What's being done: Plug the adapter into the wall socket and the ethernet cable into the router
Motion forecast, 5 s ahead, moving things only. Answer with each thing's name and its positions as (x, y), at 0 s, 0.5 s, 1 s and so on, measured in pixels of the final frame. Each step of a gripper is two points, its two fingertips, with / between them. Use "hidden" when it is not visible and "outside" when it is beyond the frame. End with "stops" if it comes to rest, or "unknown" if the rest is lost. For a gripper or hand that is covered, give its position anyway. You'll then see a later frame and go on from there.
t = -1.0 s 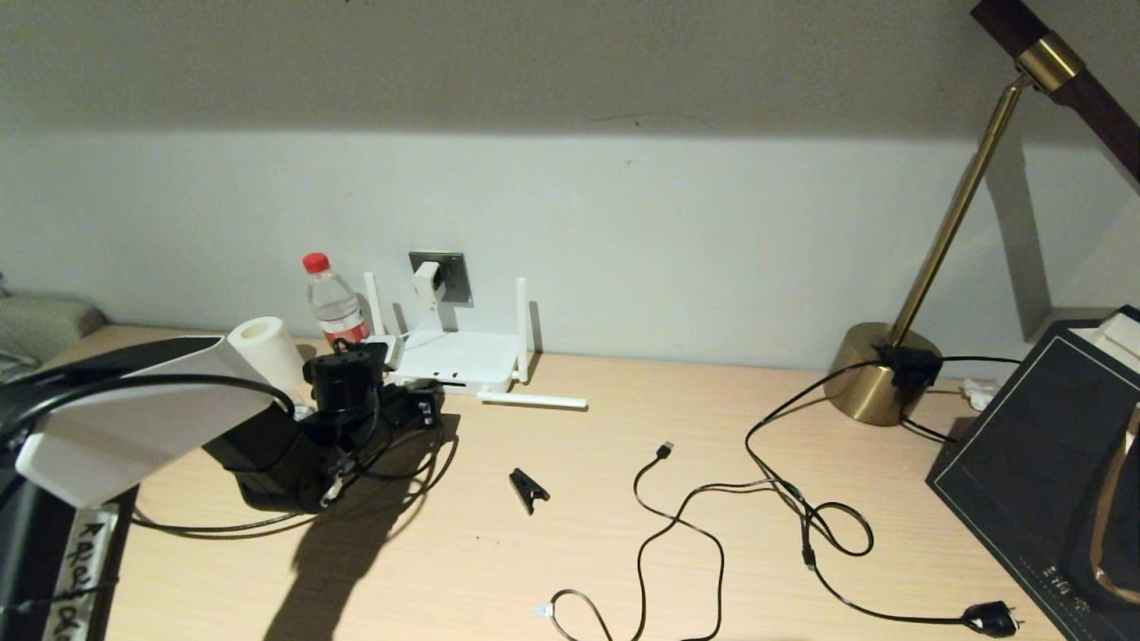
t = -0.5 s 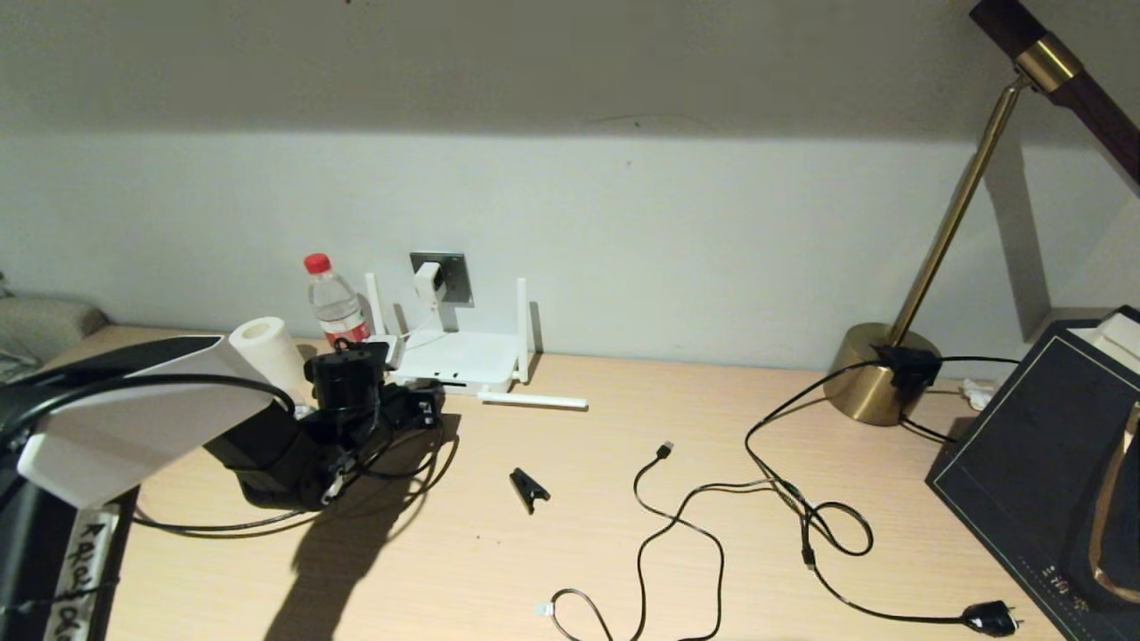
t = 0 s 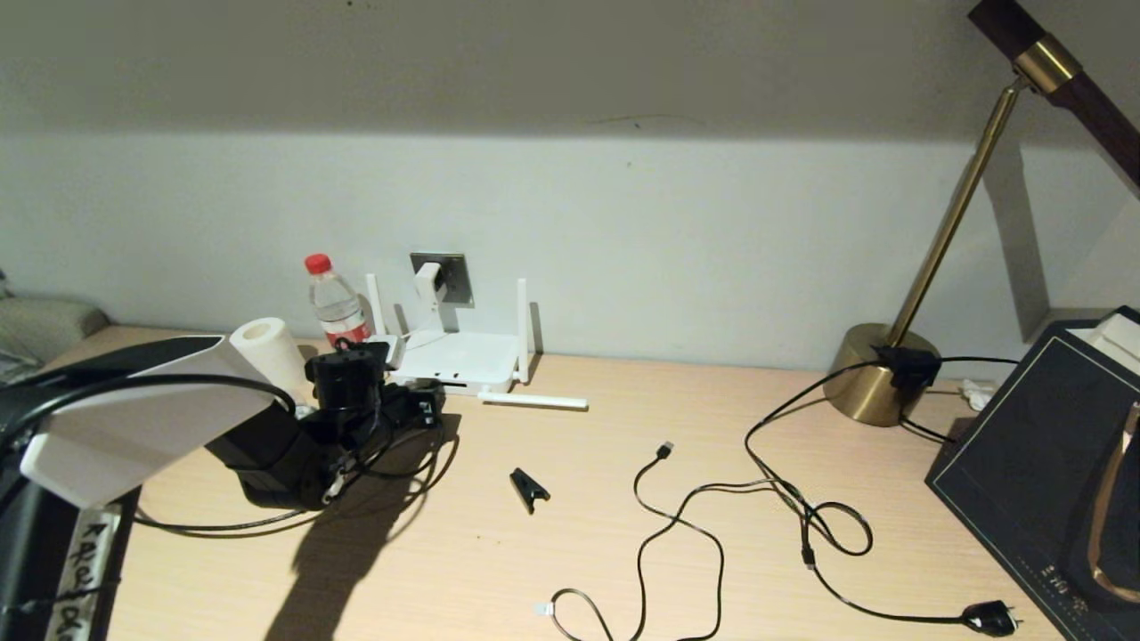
black robot gripper: (429, 385)/(440, 394) (429, 385)/(440, 394) (429, 384)/(440, 393) (425, 379)/(442, 390) (408, 367)/(449, 384) (391, 355)/(456, 378) outside outside outside outside outside

